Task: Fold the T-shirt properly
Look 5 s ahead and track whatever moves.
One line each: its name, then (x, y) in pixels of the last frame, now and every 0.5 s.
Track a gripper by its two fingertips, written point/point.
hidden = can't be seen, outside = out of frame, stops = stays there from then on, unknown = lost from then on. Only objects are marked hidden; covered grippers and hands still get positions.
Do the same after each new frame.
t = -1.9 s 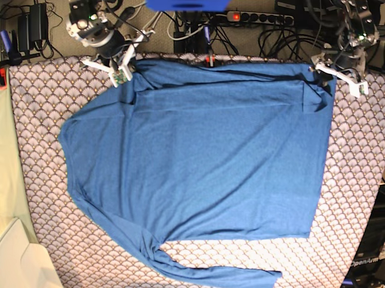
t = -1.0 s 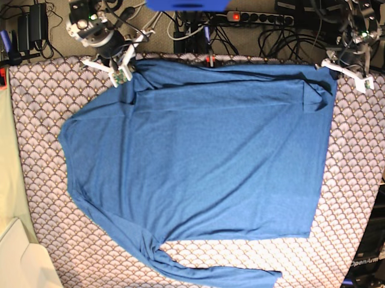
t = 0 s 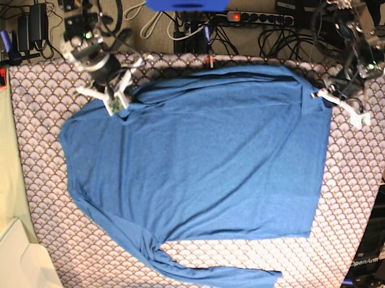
blue long-sleeved T-shirt: (199, 164) (197, 172) (196, 179) (196, 182) stops
robot's left gripper: (327, 106)/(326, 106) (332, 123)/(331, 124) (337, 140)/(336, 141) (336, 151)/(335, 152) (337, 164)/(337, 164) (337, 163)/(337, 163) (335, 152)/(316, 159) (333, 138)/(312, 146) (329, 128)/(308, 136) (321, 129)/(314, 132) (320, 132)/(318, 132)
robot's right gripper: (132, 100)/(130, 101) (126, 130)/(125, 131) (126, 141)/(125, 142) (128, 156)/(127, 157) (128, 153)/(127, 154) (136, 154)/(135, 154) (137, 151)/(123, 160) (133, 146)/(119, 155) (133, 140)/(119, 149) (111, 151)/(95, 158) (109, 124)/(95, 132)

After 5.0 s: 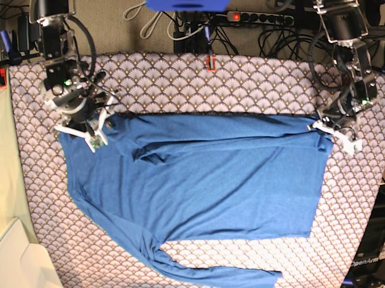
blue long-sleeved T-shirt: (195, 183) (195, 183) (194, 182) (193, 172) (193, 156) (194, 145) stops
robot's left gripper: (320, 132)/(318, 132) (320, 135)/(319, 135) (320, 133)/(318, 134) (323, 123)/(321, 124) (322, 104)/(321, 105) (331, 87)/(330, 88) (331, 86)/(329, 86) (333, 85)/(327, 86) (341, 92)/(325, 93) (345, 121)/(329, 124) (352, 179)/(338, 185)
robot's right gripper: (109, 124)/(95, 132) (108, 118)/(94, 126) (105, 114)/(104, 115) (87, 102)/(86, 102) (90, 78)/(89, 78) (88, 70)/(87, 70) (88, 70)/(87, 71) (89, 69)/(86, 71) (90, 67)/(80, 74) (69, 113)/(58, 119) (76, 181)/(67, 185)

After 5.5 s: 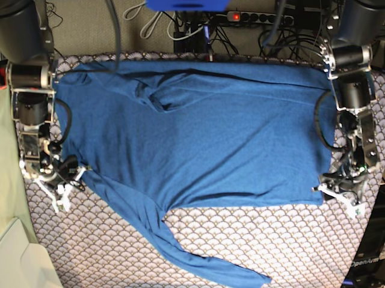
robot's left gripper: (338, 193)/(323, 197) (338, 195)/(323, 199) (338, 193)/(323, 198) (338, 192)/(323, 197) (332, 196)/(318, 199) (328, 189)/(313, 192) (326, 181)/(315, 184) (320, 182)/(319, 183) (313, 179)/(312, 179) stops
robot's right gripper: (81, 181)/(73, 182) (82, 188)/(73, 191) (89, 179)/(81, 182) (90, 175)/(82, 177) (89, 175)/(88, 175) (89, 175)/(88, 175) (89, 175)/(88, 175) (89, 175)/(88, 175) (78, 178)/(77, 179) (82, 177)/(73, 180) (100, 175)/(91, 178)

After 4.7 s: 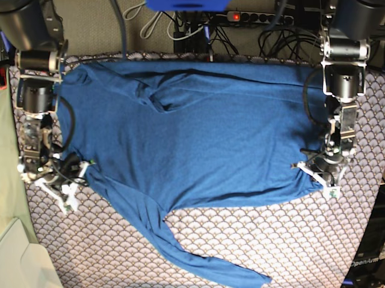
blue long-sleeved T-shirt: (193, 142) (193, 142) (193, 142) (193, 142) (193, 141) (192, 138) (190, 131) (189, 124) stops
robot's left gripper: (312, 180)/(310, 180) (312, 180)/(310, 180) (311, 180)/(310, 180) (311, 179)/(310, 180) (311, 181)/(309, 181) (313, 178)/(311, 178) (324, 176)/(323, 176) (333, 159)/(332, 159) (335, 152)/(333, 152) stops
robot's right gripper: (86, 178)/(77, 182) (98, 178)/(89, 181) (91, 183)/(83, 186) (95, 175)/(89, 177) (81, 177)/(80, 177) (71, 165)/(71, 166) (66, 152)/(65, 153) (49, 138)/(49, 139) (63, 127)/(62, 127) (85, 134)/(72, 144) (91, 135)/(78, 144)

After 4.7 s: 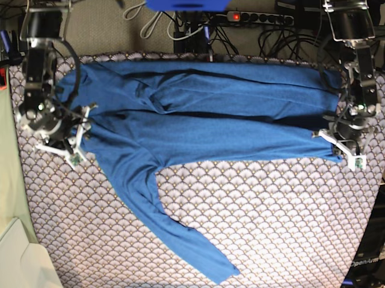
blue long-sleeved T-shirt: (189, 122) (189, 122) (189, 121) (189, 116) (187, 114) stops
robot's left gripper: (334, 154)/(333, 154) (334, 154)/(333, 154) (334, 153)/(332, 153) (334, 146)/(333, 146) (332, 132)/(331, 132) (332, 120)/(328, 121) (338, 120)/(318, 120) (338, 120)/(317, 120) stops
robot's right gripper: (89, 135)/(75, 144) (93, 130)/(81, 138) (82, 134)/(81, 135) (73, 129)/(72, 130) (68, 111)/(67, 112) (78, 107)/(72, 111) (71, 112)/(55, 122) (110, 174)/(96, 185) (139, 195)/(126, 201) (140, 188)/(126, 192) (131, 188)/(130, 189)

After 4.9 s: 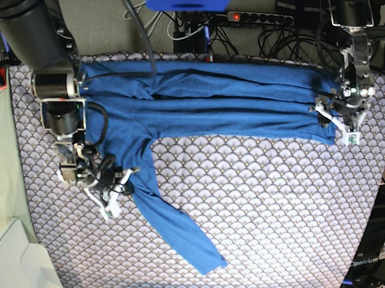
blue long-sleeved T-shirt: (186, 112) (190, 110) (192, 109) (193, 108) (193, 107) (192, 107) (192, 107) (193, 107) stops
robot's left gripper: (336, 121)/(316, 121) (334, 124)/(314, 124) (333, 126)/(313, 126) (329, 127)/(309, 127) (330, 127)/(309, 127) (326, 134)/(299, 132) (333, 139)/(305, 138) (331, 123)/(304, 124) (341, 123)/(315, 125) (328, 161)/(298, 161) (196, 204)/(166, 197)
robot's right gripper: (133, 189)/(132, 189) (149, 180)/(148, 180) (201, 114)/(200, 115) (216, 93)/(216, 94) (233, 61)/(225, 75) (223, 68)/(214, 85) (204, 78)/(193, 93) (200, 76)/(190, 92) (201, 76)/(190, 92) (198, 76)/(187, 91) (170, 78)/(160, 94)

